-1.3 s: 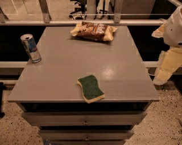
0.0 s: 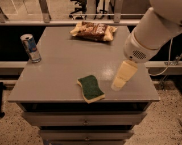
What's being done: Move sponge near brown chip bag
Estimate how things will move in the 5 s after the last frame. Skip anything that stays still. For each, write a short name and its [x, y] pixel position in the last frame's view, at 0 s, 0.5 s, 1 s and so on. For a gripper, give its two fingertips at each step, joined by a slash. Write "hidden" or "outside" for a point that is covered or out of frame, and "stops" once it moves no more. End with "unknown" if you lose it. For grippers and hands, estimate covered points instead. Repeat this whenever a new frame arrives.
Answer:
green and yellow sponge: [91, 89] [91, 89] [91, 89] [91, 89] [92, 86] [95, 82] [98, 78] [101, 74] [104, 67] [109, 57] [109, 52]
robot gripper: [115, 89]/[128, 48] [100, 92]/[114, 56] [89, 95]/[106, 63] [81, 98]/[100, 72] [82, 95]/[99, 77] [85, 89]/[99, 78] [89, 85]/[102, 74] [92, 81]/[105, 70] [97, 73]/[109, 63] [102, 63]/[113, 54] [102, 57]/[114, 48]

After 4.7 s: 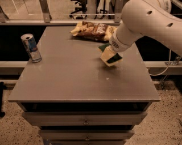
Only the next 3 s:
green and yellow sponge: [110, 54] [108, 51] [106, 47] [107, 46] [107, 46] [107, 46] [104, 46]
robot gripper: [103, 59]/[115, 51] [102, 55]/[113, 47] [100, 51]/[111, 44] [101, 50]/[112, 43] [101, 50]/[112, 42] [100, 52]/[115, 39] [102, 53]/[117, 33]

